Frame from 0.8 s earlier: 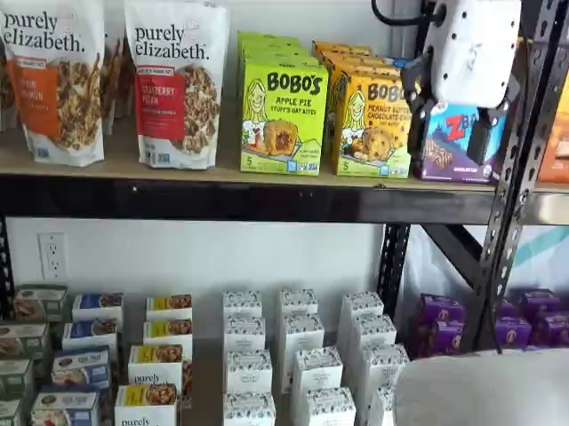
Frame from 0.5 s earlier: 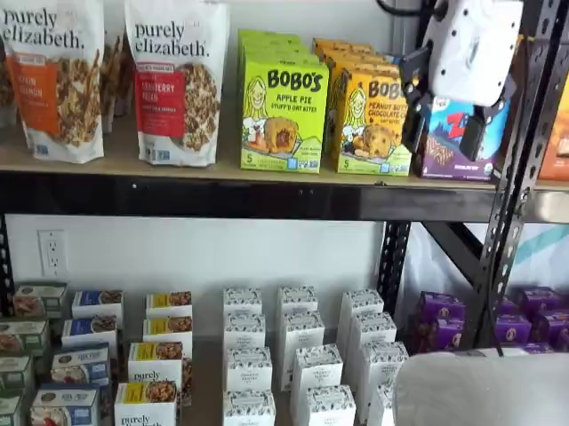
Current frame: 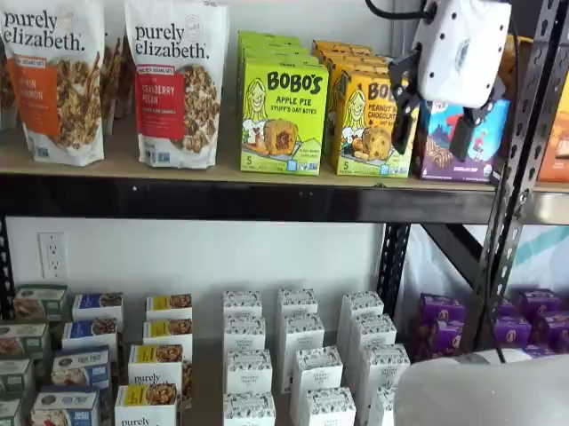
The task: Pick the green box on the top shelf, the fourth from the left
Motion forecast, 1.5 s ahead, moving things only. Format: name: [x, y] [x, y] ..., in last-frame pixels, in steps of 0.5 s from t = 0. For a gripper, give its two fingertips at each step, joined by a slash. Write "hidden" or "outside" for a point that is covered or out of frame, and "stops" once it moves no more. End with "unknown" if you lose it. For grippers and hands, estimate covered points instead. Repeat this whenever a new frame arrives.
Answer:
white gripper with black fingers: [400, 152]/[458, 159] [379, 139]/[437, 146] [347, 114]/[403, 122] [321, 90]/[376, 100]

